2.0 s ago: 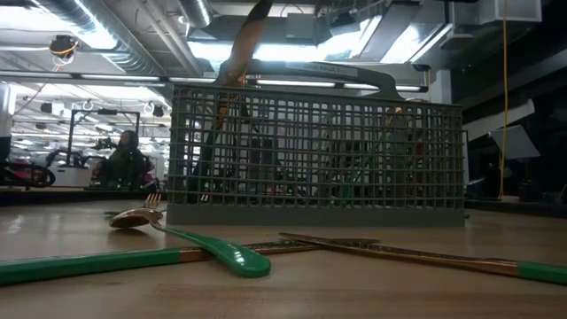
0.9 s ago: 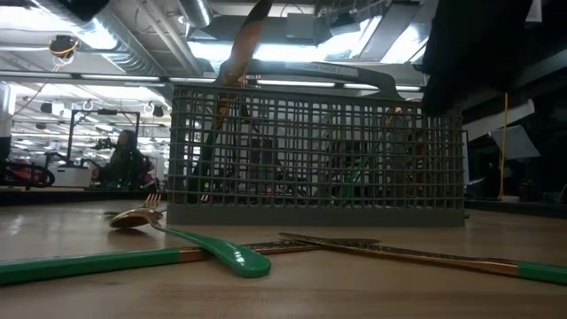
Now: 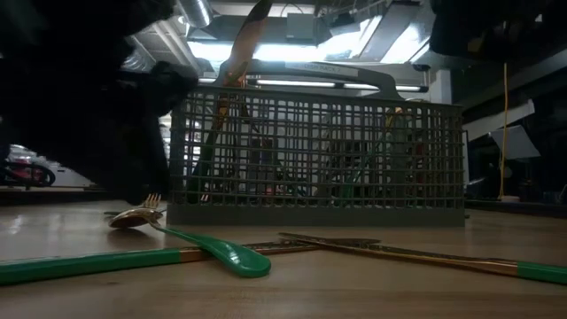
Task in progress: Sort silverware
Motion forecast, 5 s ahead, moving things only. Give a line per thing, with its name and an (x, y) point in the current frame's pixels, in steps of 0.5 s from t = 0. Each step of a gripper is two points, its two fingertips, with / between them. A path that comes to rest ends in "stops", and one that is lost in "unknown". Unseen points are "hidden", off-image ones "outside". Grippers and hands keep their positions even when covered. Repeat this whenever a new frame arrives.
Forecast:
gold spoon with green handle: (188, 237) (188, 237) (178, 237) (172, 237) (171, 222) (193, 134) hidden hidden hidden hidden hidden
robot's left gripper: (173, 191)/(153, 200) (176, 203)/(154, 210) (167, 219)/(145, 226) (141, 246)/(128, 249) (137, 242)/(134, 242) (158, 177)/(157, 176) outside outside outside outside outside
robot's right gripper: outside/(444, 37) outside outside outside outside outside outside outside outside outside outside

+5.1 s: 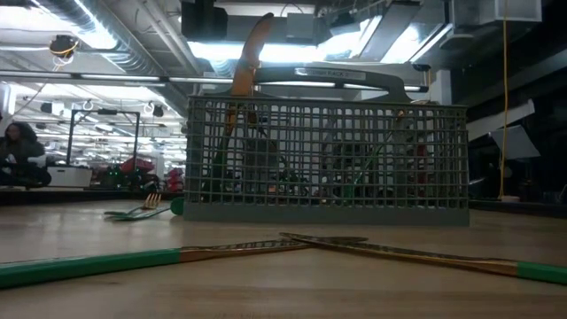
robot's left gripper: outside outside outside outside outside outside outside outside outside outside (293, 10)/(294, 10)

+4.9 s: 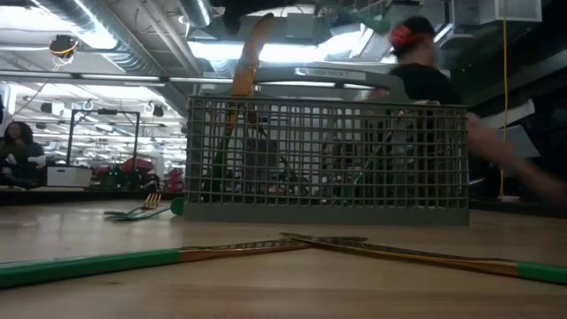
gold spoon with green handle: (341, 5) (340, 75) (370, 152) (364, 153) stops
robot's left gripper: (294, 2)/(294, 1) (307, 53)/(307, 53) (318, 78)/(319, 77) (313, 35)/(315, 28) outside outside (128, 39)/(111, 13) (135, 115)/(119, 101) (216, 144)/(201, 134) (220, 155)/(204, 145) (170, 172)/(154, 163)
robot's right gripper: outside outside outside outside outside outside/(388, 13) (375, 104)/(381, 126) (354, 190)/(363, 198) (353, 214)/(362, 219) (334, 218)/(345, 225) (333, 219)/(345, 224)

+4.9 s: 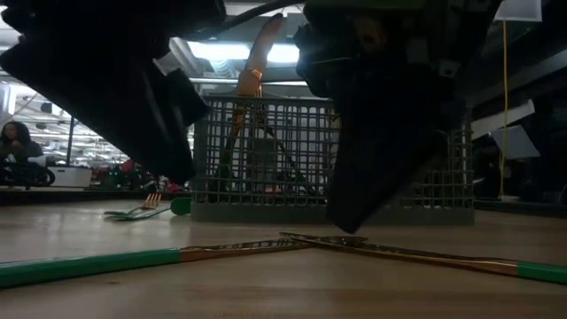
gold knife with green handle: (170, 257) (170, 257) (170, 257) (170, 257) (168, 257) (148, 257) (134, 257) stops
gold knife with green handle: (474, 263) (474, 263) (474, 263) (470, 263) (466, 264) (451, 266) (439, 269) (447, 273) stops
robot's left gripper: (188, 178)/(174, 171) outside outside outside (11, 134)/outside (58, 131)/(41, 125) (157, 114)/(152, 105) (195, 111)/(190, 101) (258, 113)/(255, 99) (266, 192)/(257, 185) (274, 201)/(266, 196)
robot's right gripper: (331, 218)/(343, 223) (339, 221)/(349, 227) (334, 219)/(345, 224) (344, 241)/(353, 243) (343, 277)/(353, 275) (346, 285)/(347, 285) (318, 276)/(320, 276) (331, 173)/(332, 174) outside outside outside

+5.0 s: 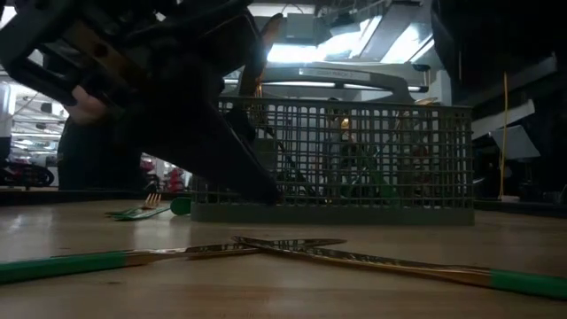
gold knife with green handle: (447, 273) (447, 273) (455, 276) (458, 273) (463, 271) (472, 273) stops
robot's left gripper: (274, 201)/(266, 196) (274, 201)/(266, 197) (275, 200)/(267, 195) (276, 198)/(268, 193) (279, 191)/(273, 185) stops

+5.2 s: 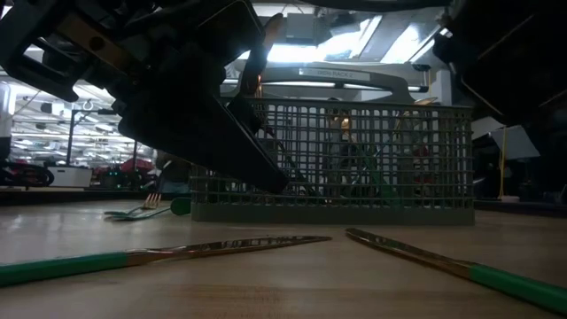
gold knife with green handle: (475, 274) (475, 274) (474, 274) (472, 273) (472, 273) (472, 273) (472, 273) (472, 273) (478, 274) (473, 274) (455, 272)
robot's left gripper: (281, 188)/(273, 184) (281, 188)/(273, 184) (281, 188)/(273, 184) (281, 189)/(274, 183) (275, 197)/(267, 193) (261, 215)/(251, 214) (261, 215)/(251, 214) (263, 212)/(254, 211) (264, 212)/(254, 211) (272, 170)/(264, 165) (236, 134)/(225, 126)
robot's right gripper: outside outside outside outside (473, 99)/(524, 124) (432, 191)/(455, 199) (406, 187)/(446, 201) (443, 242)/(496, 252) (483, 310)/(527, 314) (501, 313)/(504, 312) (464, 301)/(467, 300)

